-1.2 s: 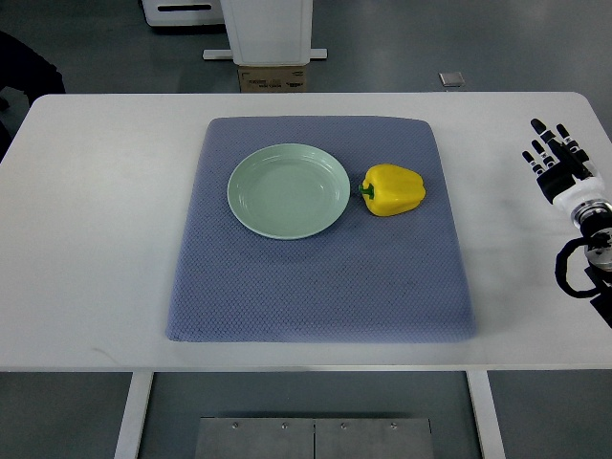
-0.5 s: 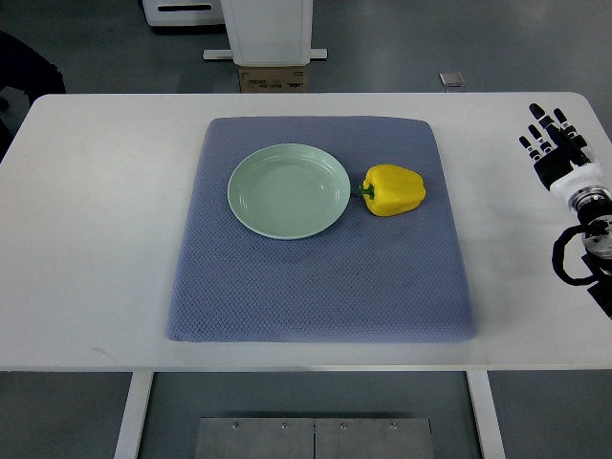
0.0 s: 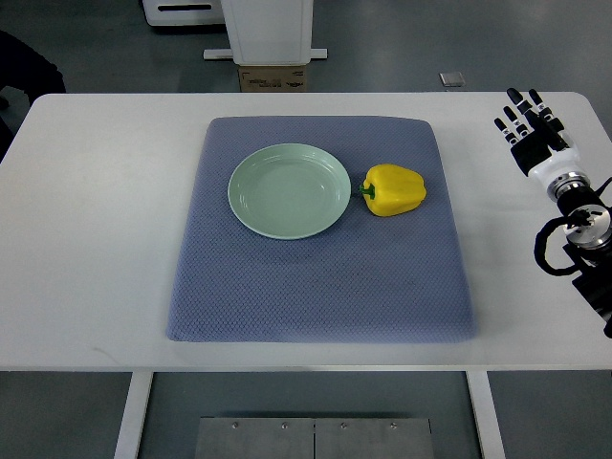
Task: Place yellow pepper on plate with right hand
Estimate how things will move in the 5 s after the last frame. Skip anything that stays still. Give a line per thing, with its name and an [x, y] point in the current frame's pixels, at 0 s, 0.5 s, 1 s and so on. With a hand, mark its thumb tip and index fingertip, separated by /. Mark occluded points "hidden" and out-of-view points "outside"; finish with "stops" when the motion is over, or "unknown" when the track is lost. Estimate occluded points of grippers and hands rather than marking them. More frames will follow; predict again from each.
yellow bell pepper: [393, 189] [393, 189] [393, 189] [393, 189] [393, 189] [392, 184] [391, 179] [371, 170] [323, 159] [296, 174] [301, 180]
black and white robot hand: [511, 91]/[532, 91] [471, 91]/[493, 45] [454, 161]/[444, 86] [417, 201]/[388, 124] [401, 215]/[366, 143] [398, 207]/[368, 145] [396, 200]/[370, 148] [376, 189]/[351, 144] [331, 178]/[302, 132] [306, 180]/[284, 130] [314, 155]/[309, 94]

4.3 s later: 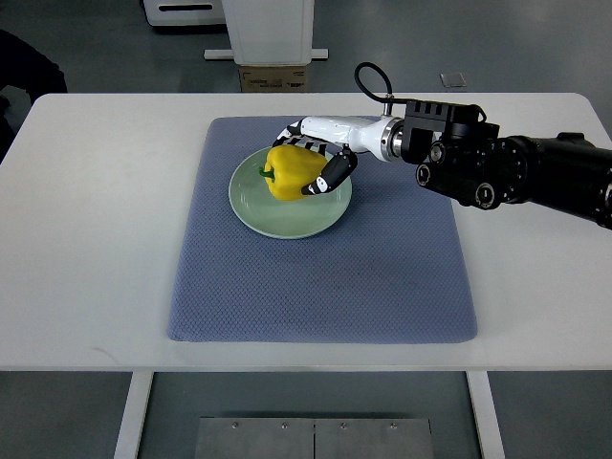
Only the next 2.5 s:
yellow bell pepper: [295, 172] [299, 178] [304, 184] [309, 189] stops
black and white robot hand: [303, 190]/[274, 144] [311, 165]/[299, 108] [318, 140]/[325, 72] [326, 115]/[350, 36] [401, 78]/[439, 54] [469, 80]/[499, 81]

